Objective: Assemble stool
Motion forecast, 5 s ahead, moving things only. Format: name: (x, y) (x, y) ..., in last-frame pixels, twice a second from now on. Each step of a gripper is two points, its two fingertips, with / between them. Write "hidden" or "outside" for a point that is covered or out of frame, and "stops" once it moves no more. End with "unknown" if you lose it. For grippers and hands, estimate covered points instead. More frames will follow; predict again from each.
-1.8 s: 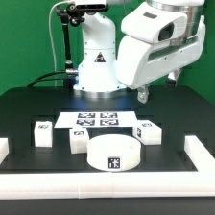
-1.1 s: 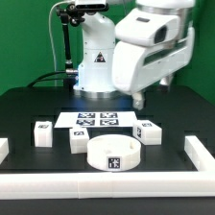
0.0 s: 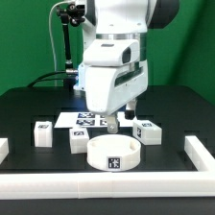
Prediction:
round white stool seat: (114, 152) (114, 152) (114, 152) (114, 152) (114, 152) (132, 157) (151, 161) (160, 163) (164, 164) (168, 164) (169, 164)
gripper: (116, 130)/(129, 119) (110, 144)/(124, 132) (111, 151)/(124, 138) (115, 149)/(122, 142) (115, 148)/(121, 142) (128, 150)/(133, 143) (154, 157)/(158, 150) (169, 161)/(173, 154) (168, 164)/(175, 151) (161, 143)/(168, 130) (140, 132)/(152, 121)

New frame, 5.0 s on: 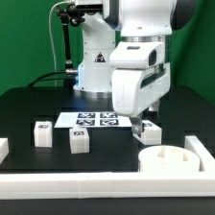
gripper: (140, 132)/(152, 121) (138, 132)/(155, 122) (138, 131)/(166, 124) (136, 130)/(168, 125) (136, 130)/(168, 125) (137, 130)/(168, 125) (136, 129)/(167, 128) (132, 130)/(162, 129) (139, 137)/(169, 133) (135, 140)/(165, 137) (144, 139)/(160, 137)

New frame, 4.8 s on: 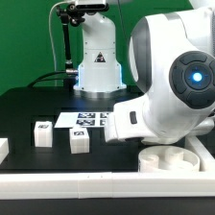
white stool leg with tags: (147, 132) (149, 122) (151, 113) (154, 108) (159, 113) (165, 117) (169, 121) (174, 122) (177, 125) (183, 129) (194, 131)
gripper: (140, 140)/(162, 137) (145, 139)/(160, 137) (146, 114)/(161, 111) (149, 118)/(166, 115) (154, 106)/(172, 103) (157, 114)/(175, 112) (165, 111)/(185, 108) (166, 110)/(186, 108) (167, 109)/(188, 107) (173, 113)/(193, 112) (190, 116)/(208, 114)

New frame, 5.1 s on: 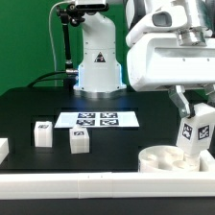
white stool leg with tags: (196, 132) (186, 134) (185, 135) (186, 135) (187, 134) (187, 137) (187, 142) (189, 143) (191, 144) stops
gripper: (192, 116)/(209, 115) (179, 119)/(197, 118) (180, 118)/(198, 118) (182, 118)/(199, 118) (182, 118)/(199, 117) (183, 120)/(200, 119) (182, 126)/(199, 125) (181, 127)/(203, 126) (174, 120)/(209, 118) (176, 110)/(211, 109) (176, 117)/(209, 113)

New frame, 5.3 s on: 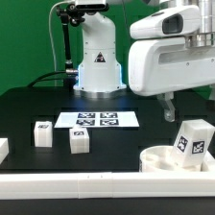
gripper: (176, 120)/(209, 112) (178, 120)/(208, 111) (183, 123)/(197, 111) (198, 126)/(188, 114) (201, 131)/(177, 118) (200, 142)/(176, 128) (191, 139)/(179, 132) (184, 139)/(182, 132) (180, 139)/(187, 132) (177, 138)/(191, 133) (174, 138)/(195, 135)

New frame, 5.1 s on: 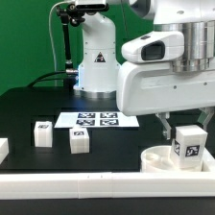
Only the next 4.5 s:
gripper: (174, 138)/(195, 135) (177, 136)/(199, 136) (180, 134)/(200, 137) (186, 134)/(200, 139) (193, 133)/(199, 140) (191, 130)/(202, 140) (189, 122)/(210, 131) (181, 118)/outside (178, 120)/outside (178, 123)/outside

